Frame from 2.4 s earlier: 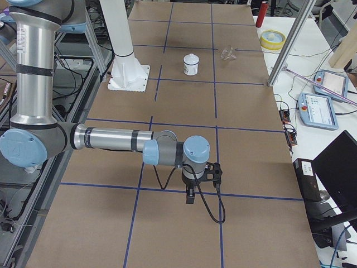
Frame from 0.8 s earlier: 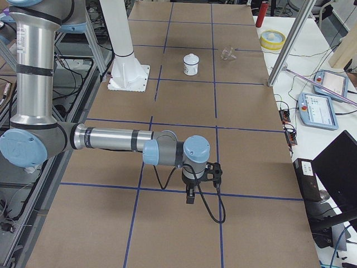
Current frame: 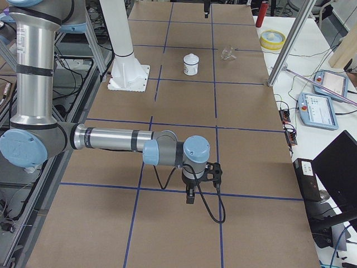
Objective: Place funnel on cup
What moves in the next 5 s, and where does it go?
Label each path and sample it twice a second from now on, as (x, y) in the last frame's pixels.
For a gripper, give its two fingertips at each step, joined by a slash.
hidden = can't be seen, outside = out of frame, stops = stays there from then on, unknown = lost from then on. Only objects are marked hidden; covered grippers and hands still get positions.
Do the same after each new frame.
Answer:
white lid with knob: (191, 58) (191, 58) (191, 58) (191, 58) (191, 58) (191, 57) (191, 56) (190, 52) (195, 43) (196, 43) (196, 49)
robot's left gripper: (202, 25)/(201, 28) (192, 42)/(190, 47) (192, 49)/(191, 56) (190, 53)/(189, 59) (190, 55)/(189, 60) (190, 56)/(189, 60) (190, 57)/(189, 60) (189, 50)/(188, 53) (195, 39)/(194, 42) (194, 38)/(193, 40) (193, 46)/(192, 49)

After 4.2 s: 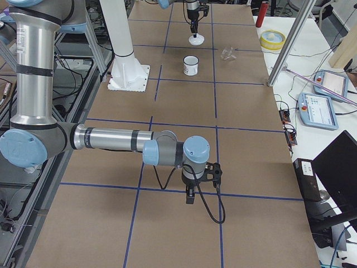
white lid with knob: (196, 39) (196, 45) (195, 51) (195, 54) stops
clear funnel: (228, 54) (228, 54) (228, 54) (228, 54) (228, 54) (228, 54) (228, 54) (228, 54) (228, 55) (229, 51) (230, 40)
robot's left gripper: (195, 37)/(194, 40) (193, 40)/(192, 43) (193, 49)/(192, 51) (194, 47)/(193, 53) (204, 41)/(203, 48) (210, 45)/(214, 50) (214, 52)/(221, 54) (220, 52)/(227, 53) (226, 52)/(232, 53) (231, 52)/(232, 53) (236, 42)/(237, 42)

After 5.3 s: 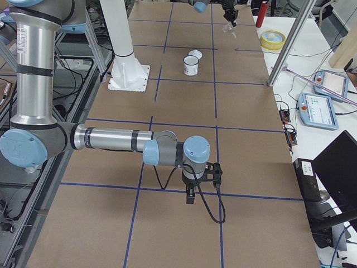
clear funnel: (229, 29) (216, 20) (206, 24) (197, 30) (192, 42) (189, 51) (190, 57) stops
robot's left gripper: (233, 30)/(233, 30) (220, 19)/(220, 19) (205, 29)/(205, 29) (196, 40)/(197, 40) (191, 52)/(191, 53) (185, 59)/(185, 59) (186, 61)/(186, 62) (190, 59)/(191, 64) (196, 50)/(196, 57) (208, 38)/(208, 43) (220, 15)/(218, 19)

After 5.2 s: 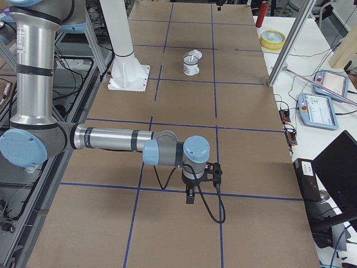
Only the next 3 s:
robot's left gripper: (220, 9)/(217, 14) (205, 0)/(203, 5) outside/(196, 2) outside/(193, 1) stops

